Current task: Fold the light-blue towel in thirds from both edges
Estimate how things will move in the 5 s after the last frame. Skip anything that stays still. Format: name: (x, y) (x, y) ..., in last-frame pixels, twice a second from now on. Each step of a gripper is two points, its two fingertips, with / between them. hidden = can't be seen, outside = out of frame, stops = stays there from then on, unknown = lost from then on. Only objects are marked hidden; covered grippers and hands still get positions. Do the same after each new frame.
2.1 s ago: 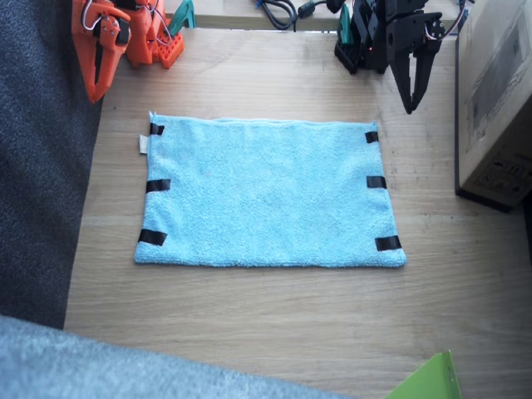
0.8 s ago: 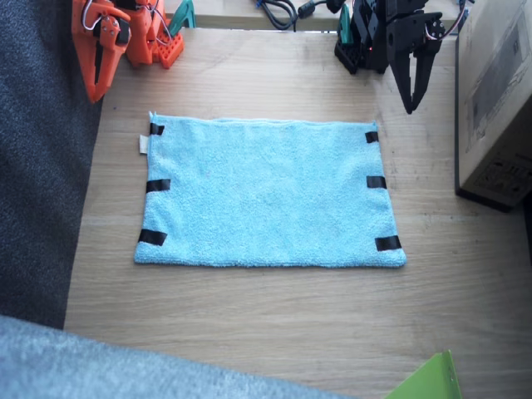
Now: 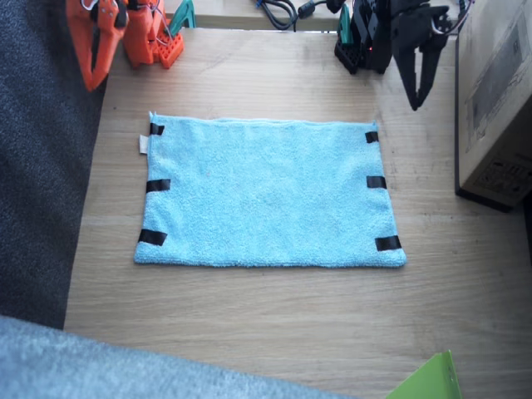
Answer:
left gripper: (89, 91)/(92, 88) (105, 143)/(114, 139) (137, 159)/(159, 155) (139, 158)/(162, 154) (145, 164)/(165, 158) (145, 164)/(165, 158) (145, 165)/(165, 158) (148, 166)/(166, 159) (152, 168)/(164, 161) (152, 166)/(160, 162) (159, 153)/(168, 149)
right gripper: (415, 111)/(420, 106) (420, 130)/(429, 128) (404, 145)/(424, 144) (399, 144)/(420, 144) (392, 147)/(413, 147) (378, 154)/(398, 156) (370, 158)/(388, 161) (369, 158)/(380, 159) (369, 158)/(376, 157) stops

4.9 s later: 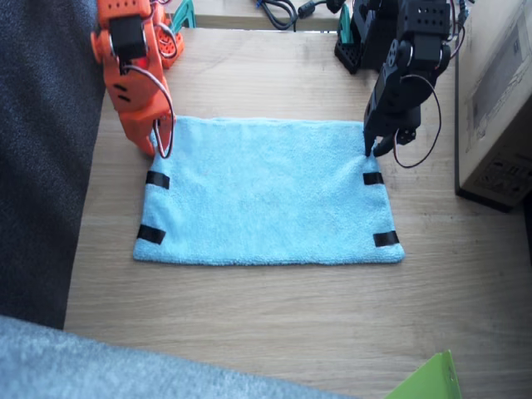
light-blue towel: (267, 192) (274, 193) (282, 194) (289, 194) (292, 194) (295, 194) (295, 193) (295, 191) (278, 194) (266, 194) (263, 191)
left gripper: (153, 156)/(162, 152) (175, 145)/(183, 139) (200, 150)/(206, 143) (214, 154)/(223, 144) (206, 156)/(225, 137) (198, 158)/(227, 129) (170, 160)/(203, 137) (136, 162)/(172, 149) (121, 153)/(157, 141) (117, 150)/(154, 138) (109, 140)/(147, 130)
right gripper: (367, 156)/(375, 155) (367, 156)/(375, 155) (367, 156)/(375, 155) (367, 156)/(375, 155) (367, 156)/(375, 155) (367, 156)/(375, 155) (363, 144)/(371, 144) (358, 130)/(367, 130) (318, 130)/(324, 133) (283, 136)/(288, 142) (300, 131)/(318, 151)

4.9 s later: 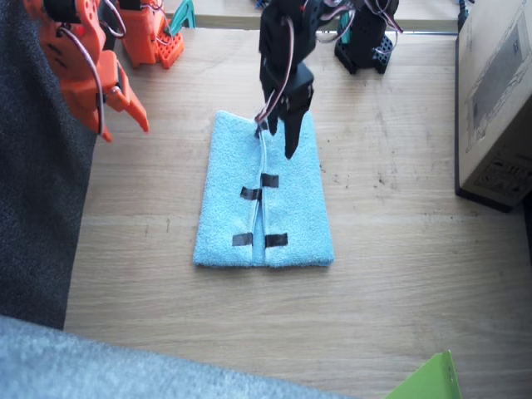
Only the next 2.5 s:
left gripper: (110, 141)/(147, 131) (106, 134)/(145, 126) (106, 115)/(116, 112) (107, 107)/(110, 105) stops
right gripper: (273, 135)/(288, 159) (407, 116)/(437, 122) (412, 117)/(421, 115) (410, 115)/(415, 111) stops

